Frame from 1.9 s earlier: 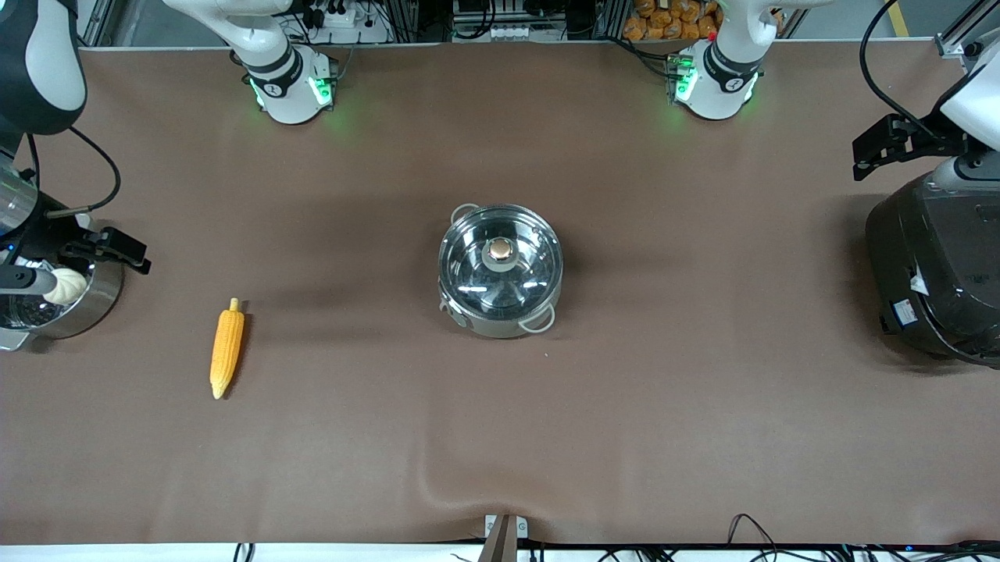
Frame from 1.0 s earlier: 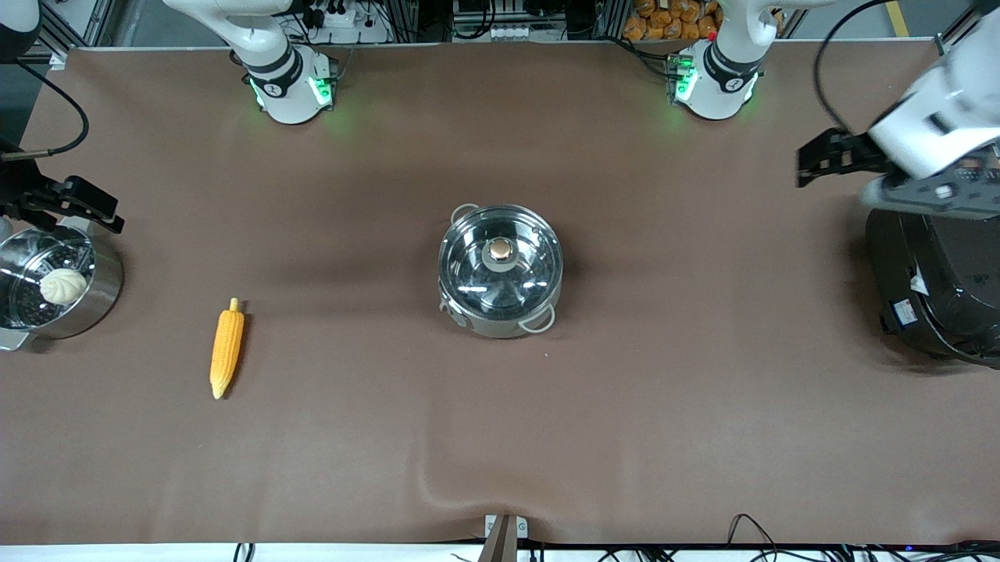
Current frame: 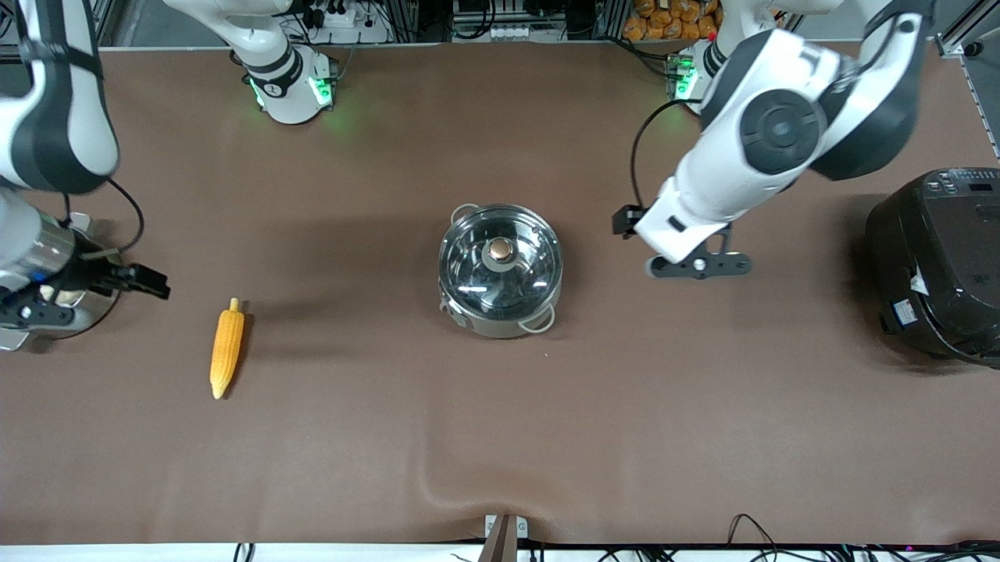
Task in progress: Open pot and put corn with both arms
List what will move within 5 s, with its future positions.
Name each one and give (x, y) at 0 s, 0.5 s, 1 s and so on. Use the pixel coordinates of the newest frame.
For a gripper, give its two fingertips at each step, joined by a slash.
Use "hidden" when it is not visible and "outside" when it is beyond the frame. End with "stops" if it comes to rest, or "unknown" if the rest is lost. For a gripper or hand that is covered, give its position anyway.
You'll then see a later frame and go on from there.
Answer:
yellow corn cob: (227, 348) (227, 348) (227, 348) (227, 348) (231, 346) (220, 346) (214, 333) (286, 309) (358, 286) (430, 263) (469, 267)
glass pot lid with knob: (500, 261) (500, 261) (500, 261) (500, 261) (500, 261) (499, 261) (498, 261) (547, 278) (596, 296) (645, 314) (696, 334)
robot's left gripper: (625, 235)/(681, 233) (560, 240)/(612, 233) (499, 228)/(548, 223) (485, 250)/(533, 247) (475, 258)/(521, 258) (475, 258)/(512, 256) (485, 259)/(510, 257) (493, 249)/(519, 246) (525, 246)/(552, 240) (633, 312)/(658, 299) (712, 343)/(733, 326)
robot's right gripper: (112, 292)/(164, 294) (152, 329)/(199, 330) (179, 344)/(222, 345) (204, 346)/(244, 347) (222, 345)/(241, 345) (215, 345)/(234, 345) (210, 331)/(230, 330) (240, 313)/(261, 311) (316, 280)/(337, 280) (420, 246)/(441, 248) (467, 255)/(486, 258)

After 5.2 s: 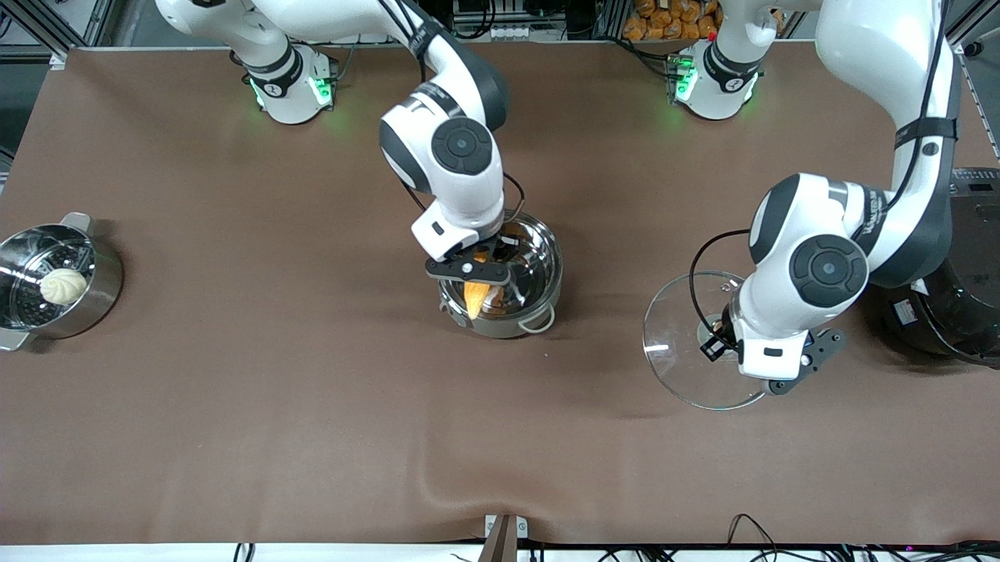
yellow corn cob: (480, 269) (499, 265) stops
glass pot lid with knob: (712, 340) (710, 339) (701, 328) (677, 319) (654, 311) (639, 305) stops
robot's left gripper: (713, 348)/(734, 330) (712, 347)/(731, 329) (703, 329)/(721, 313) (682, 325)/(700, 310) (644, 314)/(662, 301) (636, 310)/(654, 297) (636, 310)/(654, 297) (635, 318)/(667, 293) (668, 321)/(706, 295) (711, 281)/(763, 262) (770, 227)/(833, 222)
robot's right gripper: (472, 260)/(491, 262) (492, 258)/(509, 259) (492, 260)/(509, 261) (476, 265)/(521, 267) (422, 287)/(472, 296) (212, 258)/(270, 266) (24, 244)/(92, 243) (0, 232)/(66, 233) (11, 229)/(75, 229) (19, 226)/(83, 225) (30, 208)/(92, 208)

